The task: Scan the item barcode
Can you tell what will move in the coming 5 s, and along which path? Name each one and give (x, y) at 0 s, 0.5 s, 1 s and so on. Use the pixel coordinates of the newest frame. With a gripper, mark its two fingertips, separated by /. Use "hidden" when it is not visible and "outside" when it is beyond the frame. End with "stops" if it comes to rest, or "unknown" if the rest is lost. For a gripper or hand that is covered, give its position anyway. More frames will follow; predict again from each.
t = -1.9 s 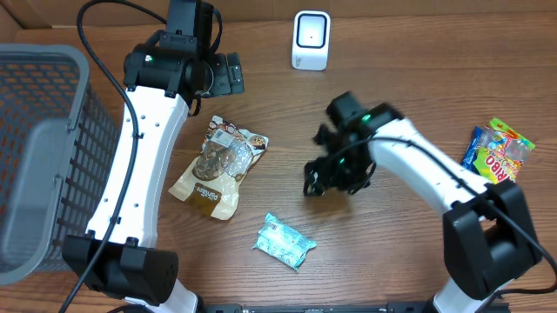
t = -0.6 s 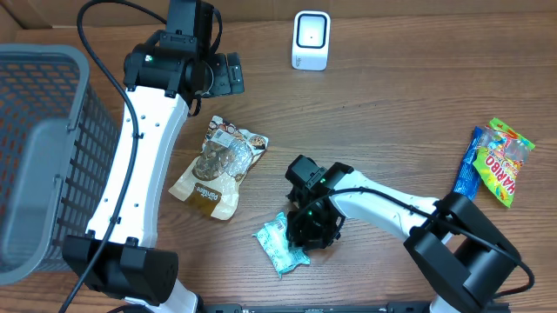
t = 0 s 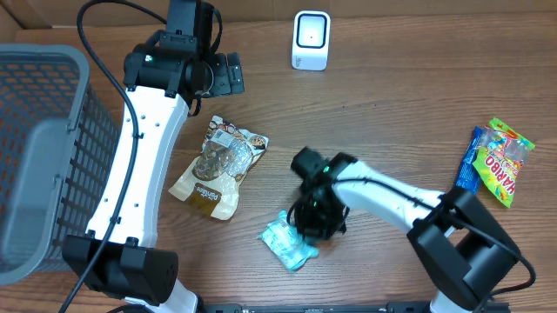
teal wipes packet: (288, 241) (289, 241) (290, 241) (295, 237) (316, 205) (338, 172) (344, 162) (336, 159) (331, 156) (326, 159) (335, 153)
robot's right gripper: (306, 238)/(306, 238) (307, 190)/(331, 191) (279, 256)/(306, 234) (300, 242)/(314, 228) (325, 181)/(343, 174) (347, 146)/(372, 151) (343, 168)/(366, 175) (349, 163)/(349, 164) (336, 153)/(356, 164) (322, 172)/(326, 175) (338, 172)/(339, 172)

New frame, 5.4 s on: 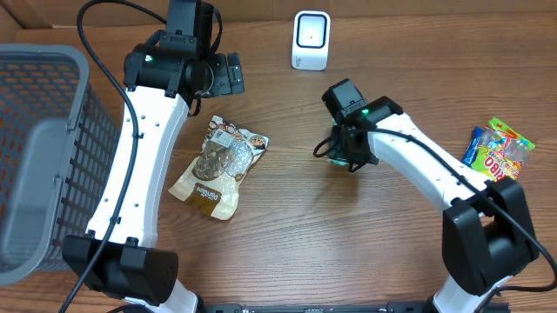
teal wipes packet: (342, 150) (314, 102) (301, 123) (295, 128) (290, 132) hidden hidden hidden hidden hidden (330, 143)
robot's right gripper: (347, 153)/(347, 153) (328, 121)/(328, 120) (322, 132)/(322, 131) (311, 142)/(311, 142) (308, 144)/(308, 144) (347, 127)/(347, 127) (379, 127)/(379, 127) (355, 144)/(360, 141) (305, 179)/(338, 158) (345, 118)/(376, 123) (336, 139)/(351, 146)

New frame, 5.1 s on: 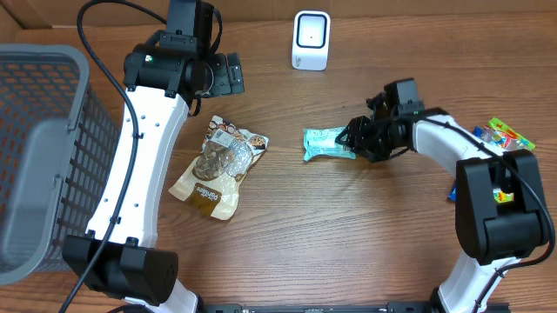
teal wipes packet: (330, 143) (325, 137) (345, 137) (359, 137) (359, 134) (359, 131) (364, 132) (371, 122) (374, 121) (368, 130) (356, 137)
robot's right gripper: (336, 142)/(350, 150) (340, 144)/(341, 144) (362, 142)/(362, 142) (374, 114)/(376, 114) (365, 128)/(399, 146) (360, 139)/(374, 154) (368, 133)/(368, 133) (385, 123)/(385, 123) (388, 128)/(388, 128) (319, 162)/(341, 140) (296, 143)/(333, 130)

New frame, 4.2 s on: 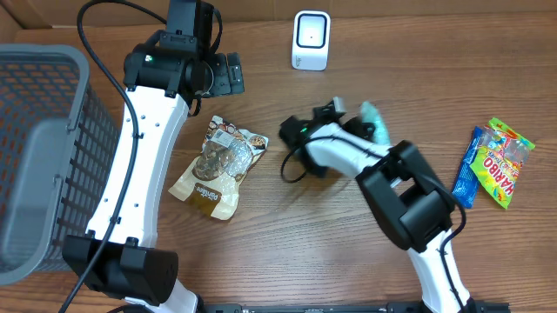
teal wipes packet: (374, 125) (363, 132) (352, 140) (345, 145) (344, 146) (339, 133) (314, 68) (299, 44) (302, 43) (309, 35) (308, 33)
robot's right gripper: (375, 130)/(375, 130) (299, 171)/(326, 147) (336, 122)/(371, 109) (337, 139)/(362, 117) (339, 146)/(350, 136) (339, 136)/(340, 136) (319, 34)/(319, 34) (304, 50)/(304, 50) (304, 37)/(304, 37) (313, 32)/(313, 32) (310, 27)/(310, 27)

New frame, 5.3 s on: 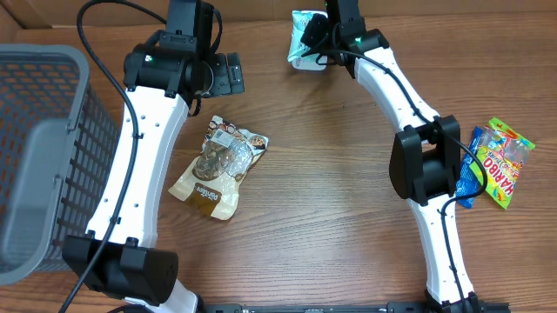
teal wipes packet: (307, 37) (315, 49) (378, 71) (450, 130) (449, 148) stops
beige and brown snack pouch: (219, 168) (219, 168) (219, 168) (219, 168) (219, 168) (219, 168) (216, 169) (209, 170) (254, 158) (274, 156) (283, 156)
robot's right gripper: (309, 34)/(309, 34) (309, 45)/(309, 45) (409, 75)/(410, 76) (456, 130)/(458, 131) (438, 95)/(469, 116) (318, 80)/(345, 94) (244, 130)/(269, 133) (252, 157)/(253, 157) (314, 138)/(323, 137) (317, 116)/(344, 129) (277, 160)/(305, 169)

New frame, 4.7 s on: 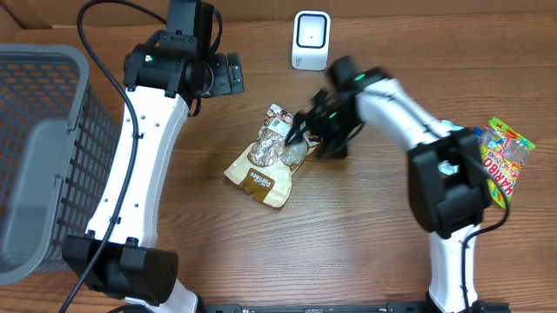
beige and brown snack pouch: (274, 156) (289, 157) (301, 158) (298, 159) (281, 162) (268, 165) (265, 165) (274, 162) (302, 152) (312, 148) (311, 146)
robot's right gripper: (286, 145)/(316, 156) (290, 159)/(318, 164) (325, 145)/(359, 148) (289, 134)/(322, 142) (300, 145)/(306, 148) (285, 159)/(306, 171) (273, 182)/(274, 182) (307, 167)/(307, 167) (328, 151)/(360, 145) (314, 133)/(347, 141) (312, 135)/(334, 144)

